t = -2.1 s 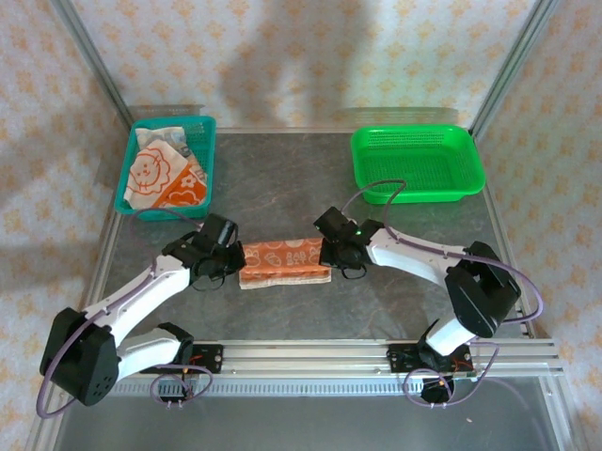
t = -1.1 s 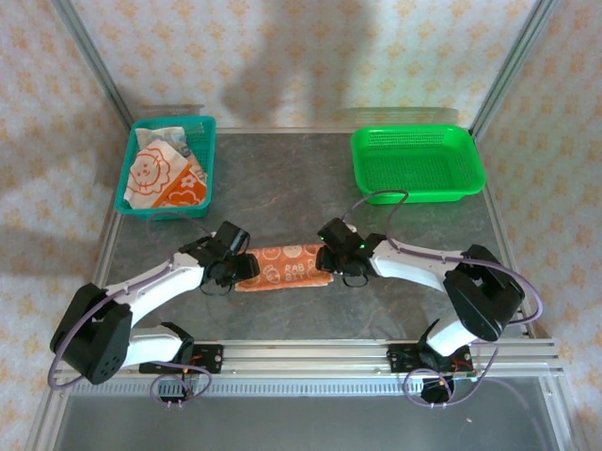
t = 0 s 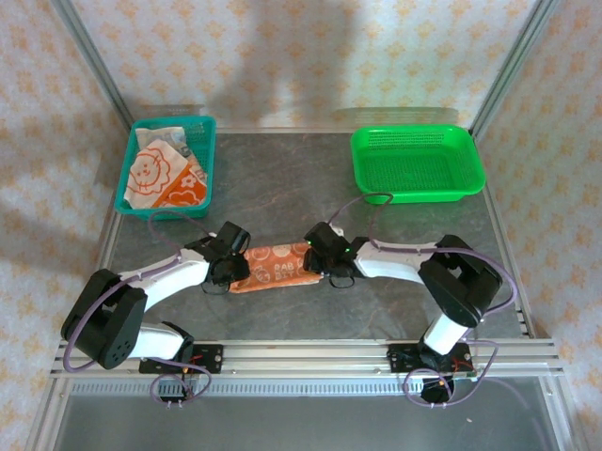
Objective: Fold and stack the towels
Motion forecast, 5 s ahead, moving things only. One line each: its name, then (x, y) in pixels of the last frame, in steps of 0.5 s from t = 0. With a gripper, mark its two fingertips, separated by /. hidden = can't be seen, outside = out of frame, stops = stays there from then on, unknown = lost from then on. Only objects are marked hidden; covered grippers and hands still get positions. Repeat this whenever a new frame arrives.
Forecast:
muted orange rabbit-print towel: (277, 268) (275, 268) (274, 268) (278, 266) (292, 251) (314, 207) (342, 176) (360, 163) (373, 160) (383, 165) (393, 171)
robot's left gripper: (235, 276)/(244, 273) (235, 276)/(244, 273) (236, 276)/(244, 273) (235, 275)/(245, 272) (225, 266)/(255, 255) (223, 257)/(253, 244) (220, 258)/(250, 243) stops
robot's right gripper: (310, 262)/(325, 265) (307, 264)/(322, 265) (304, 266)/(318, 266) (307, 267)/(307, 267) (325, 235)/(325, 235) (336, 181)/(336, 181) (356, 146)/(356, 146) (387, 141)/(387, 141) (407, 140)/(407, 140) (413, 150)/(413, 150) (414, 161)/(414, 161)

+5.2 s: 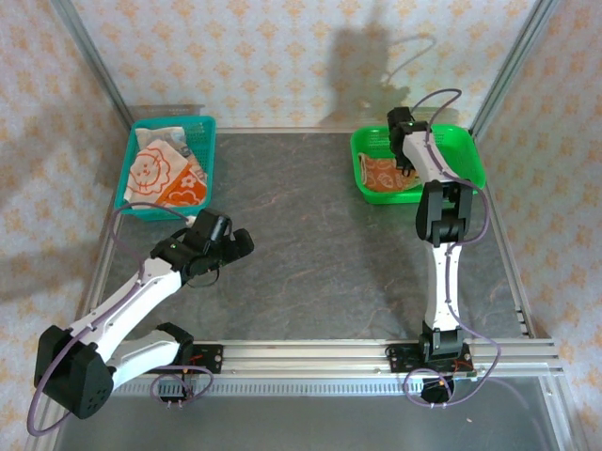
bright orange lion-print towel: (164, 177) (164, 177) (164, 177) (164, 177) (164, 177) (167, 177) (163, 169) (162, 163) (165, 173) (170, 182) (172, 188)
crumpled beige lettered towel: (172, 162) (172, 162) (172, 162) (172, 162) (172, 162) (172, 163) (174, 167) (182, 168) hidden hidden (181, 172)
robot's left gripper: (214, 257)/(245, 243) (213, 258)/(244, 244) (211, 256)/(242, 242) (191, 205)/(225, 194) (172, 186)/(194, 177) (176, 195)/(177, 194) (157, 150)/(158, 150) (130, 103)/(130, 103) (151, 107)/(151, 107) (160, 165)/(177, 155) (166, 188)/(184, 179)
robot's right gripper: (422, 165)/(422, 165) (431, 163)/(431, 163) (418, 160)/(447, 162) (402, 152)/(435, 161) (366, 172)/(400, 183) (346, 181)/(380, 190) (340, 182)/(374, 191) (337, 186)/(370, 195) (335, 190)/(369, 199) (333, 190)/(367, 199) (326, 196)/(359, 204)

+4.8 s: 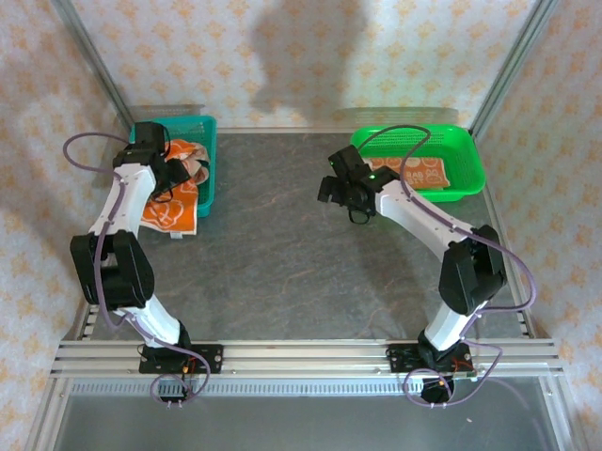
bright orange lion-print towel: (172, 188) (172, 188) (171, 186) (219, 163) (266, 139) (287, 188) (279, 226) (279, 226) (279, 226) (309, 210) (300, 219)
robot's left gripper: (163, 187)/(180, 177) (166, 175)/(184, 166) (167, 156)/(167, 156) (145, 81)/(145, 81) (232, 65)/(232, 65) (255, 174)/(259, 172) (230, 231)/(252, 221) (227, 240)/(248, 233) (228, 249)/(245, 244) (226, 244)/(244, 239) (197, 241)/(218, 233)
robot's right gripper: (329, 194)/(361, 202) (327, 199)/(360, 207) (327, 200)/(360, 207) (324, 196)/(357, 204) (337, 192)/(371, 202) (351, 200)/(385, 211) (320, 226)/(345, 230) (290, 247)/(300, 249) (286, 248)/(286, 248) (322, 200)/(322, 200) (256, 246)/(267, 243)

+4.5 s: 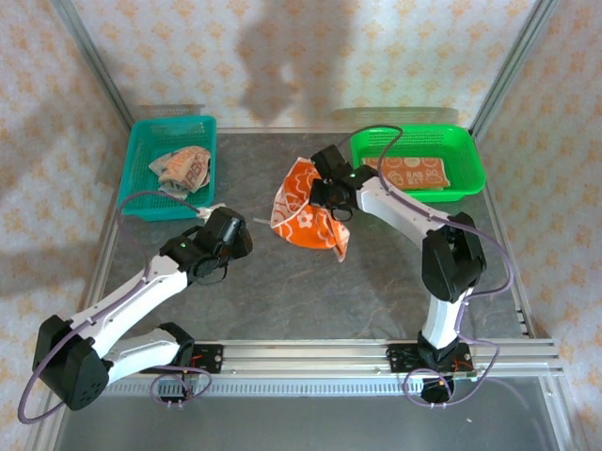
bright orange lion-print towel: (309, 210) (300, 219) (297, 223) (297, 223) (297, 223) (296, 223) (295, 224) (295, 224) (295, 223) (295, 223) (292, 195)
robot's left gripper: (226, 244)/(244, 239) (197, 241)/(218, 233) (228, 261)/(242, 255) (249, 260)/(260, 256) (250, 260)/(250, 260) (251, 262)/(251, 262) (251, 262)/(251, 262) (250, 263)/(251, 263) (251, 263)/(251, 263) (251, 263)/(251, 263) (242, 196)/(242, 196)
robot's right gripper: (321, 200)/(321, 200) (255, 247)/(266, 245) (287, 241)/(301, 239) (314, 244)/(328, 243) (321, 253)/(330, 253) (320, 262)/(331, 262) (321, 263)/(332, 263) (323, 261)/(334, 261) (321, 258)/(333, 258) (326, 257)/(326, 257) (328, 206)/(328, 206)

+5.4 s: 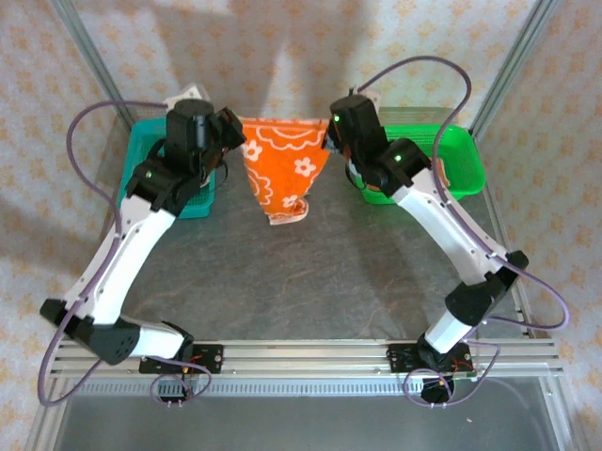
bright orange lion-print towel: (284, 161) (285, 132) (278, 158) (277, 190) (225, 220) (230, 211) (256, 219) (262, 229) (262, 230) (262, 230) (265, 226)
robot's left gripper: (231, 118)/(231, 118) (230, 67)/(231, 67) (207, 83)/(207, 83) (200, 127)/(200, 127) (232, 127)/(232, 127) (262, 135)/(262, 135) (271, 162)/(271, 162) (236, 256)/(237, 256) (238, 253)/(238, 253) (239, 254)/(239, 254) (241, 248)/(241, 248)
robot's right gripper: (342, 126)/(342, 126) (341, 80)/(341, 80) (333, 89)/(333, 89) (344, 123)/(344, 123) (330, 124)/(330, 124) (327, 164)/(330, 164) (341, 173)/(348, 175) (321, 223)/(329, 226) (309, 242)/(315, 243) (304, 241)/(312, 242) (313, 242)/(313, 242)

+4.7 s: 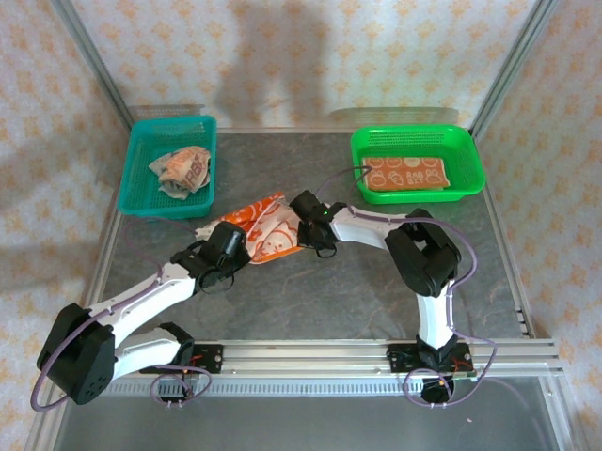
bright orange lion-print towel: (262, 230) (266, 223) (296, 167) (285, 141) (272, 141) (283, 185) (289, 194) (298, 189) (298, 198) (297, 208) (296, 216)
robot's left gripper: (240, 254)/(240, 254) (243, 222)/(243, 222) (237, 116)/(238, 116) (230, 73)/(230, 73) (211, 88)/(211, 88) (207, 124)/(207, 124) (238, 105)/(238, 105) (255, 133)/(255, 133) (253, 157)/(253, 157) (256, 203)/(256, 203) (254, 221)/(255, 221)
robot's right gripper: (309, 242)/(311, 242) (318, 221)/(318, 221) (350, 107)/(350, 107) (342, 73)/(342, 73) (333, 91)/(333, 91) (345, 127)/(345, 127) (333, 106)/(333, 106) (332, 133)/(332, 133) (332, 168)/(332, 168) (337, 197)/(337, 197) (339, 213)/(339, 213)

